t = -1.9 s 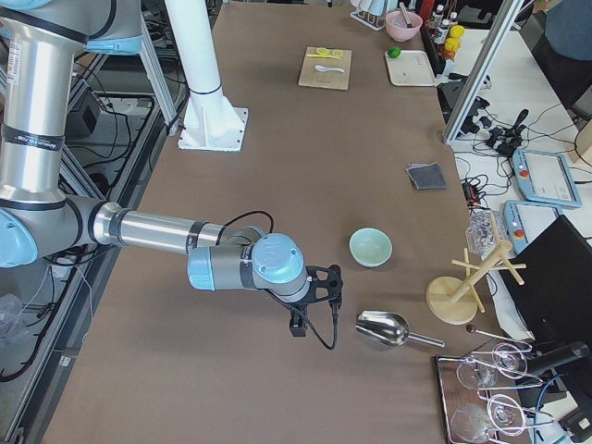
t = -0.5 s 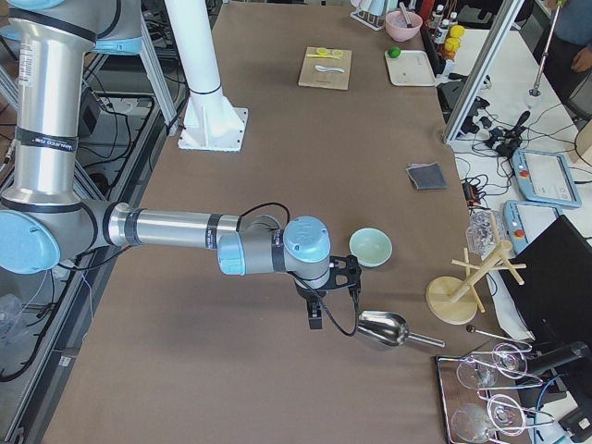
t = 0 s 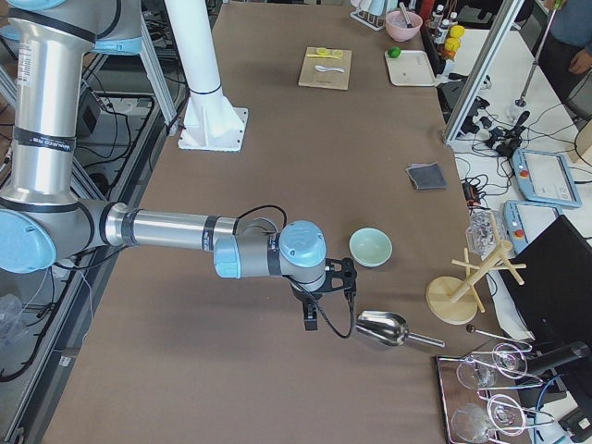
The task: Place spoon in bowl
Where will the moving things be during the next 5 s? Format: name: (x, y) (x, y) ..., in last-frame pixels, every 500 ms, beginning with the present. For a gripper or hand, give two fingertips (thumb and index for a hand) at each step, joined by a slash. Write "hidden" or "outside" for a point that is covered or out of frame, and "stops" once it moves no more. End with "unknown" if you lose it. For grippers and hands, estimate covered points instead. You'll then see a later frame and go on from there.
light green bowl: (370, 247) (370, 247) (370, 247) (370, 247) (370, 247) (370, 247) (370, 247) (359, 223) (338, 179) (317, 134) (312, 127)
hand on the left: (561, 5)/(553, 9) (561, 3)/(554, 8) (562, 3)/(555, 7) (563, 3)/(557, 7) (563, 5)/(557, 9) (559, 12)/(551, 16) (554, 20)/(546, 23) (551, 26)/(542, 30) (549, 31)/(540, 35) (546, 35)/(538, 41) (545, 36)/(537, 42)
hand on the right: (571, 60)/(569, 69) (571, 61)/(568, 70) (571, 61)/(568, 70) (571, 61)/(569, 70) (572, 61)/(570, 70) (574, 62)/(571, 71) (575, 63)/(573, 71) (578, 63)/(575, 71) (582, 62)/(579, 70) stops
robot's left gripper: (321, 1)/(317, 7) (322, 0)/(317, 6) outside/(319, 5) outside/(318, 5) outside/(318, 5) outside/(318, 5) outside/(319, 5) outside/(319, 5) (329, 5)/(326, 10) (328, 30)/(327, 36) (327, 53)/(327, 60)
robot's right gripper: (311, 288)/(312, 322) (307, 286)/(308, 320) (310, 282)/(312, 314) (344, 260)/(342, 290) (359, 250)/(356, 276) (362, 251)/(360, 274) (361, 256)/(359, 269) (364, 241)/(364, 242) (338, 169)/(338, 170) (308, 138)/(308, 139) (303, 135)/(302, 135)

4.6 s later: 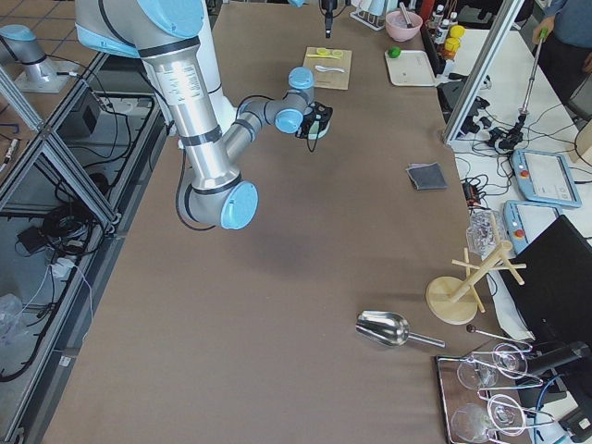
white spoon: (328, 69) (328, 69) (328, 69) (328, 69) (328, 69) (323, 83) (315, 103) (317, 122) (318, 127) stops
hand on the left: (546, 36)/(537, 42) (545, 36)/(537, 42) (545, 35)/(537, 42) (545, 35)/(536, 42) (545, 35)/(536, 42) (545, 36)/(537, 42) (546, 36)/(537, 42) (544, 34)/(536, 40) (542, 33)/(535, 38) (541, 31)/(535, 37) (542, 19)/(536, 24)
hand on the right: (586, 61)/(583, 69) (585, 61)/(582, 69) (584, 61)/(581, 69) (584, 61)/(581, 69) (584, 61)/(581, 69) (583, 62)/(581, 70) (583, 63)/(580, 71) (559, 68)/(557, 75) (547, 72)/(545, 80) (542, 76)/(538, 83) (543, 77)/(539, 85)
robot's left gripper: (327, 35)/(326, 41) (328, 56)/(328, 62) (335, 65)/(335, 72) (333, 70)/(333, 74) (334, 72)/(333, 73) (335, 78)/(335, 79) (322, 105)/(322, 106) (321, 106)/(321, 111) (332, 61)/(328, 70) (331, 17)/(324, 25) (325, 5)/(318, 11)
robot's right gripper: (306, 137)/(305, 137) (303, 134)/(302, 135) (309, 122)/(302, 136) (318, 122)/(309, 139) (322, 124)/(313, 141) (335, 144)/(327, 163) (339, 182)/(334, 204) (337, 201)/(333, 224) (338, 223)/(336, 248) (333, 262)/(334, 292) (330, 272)/(331, 304)

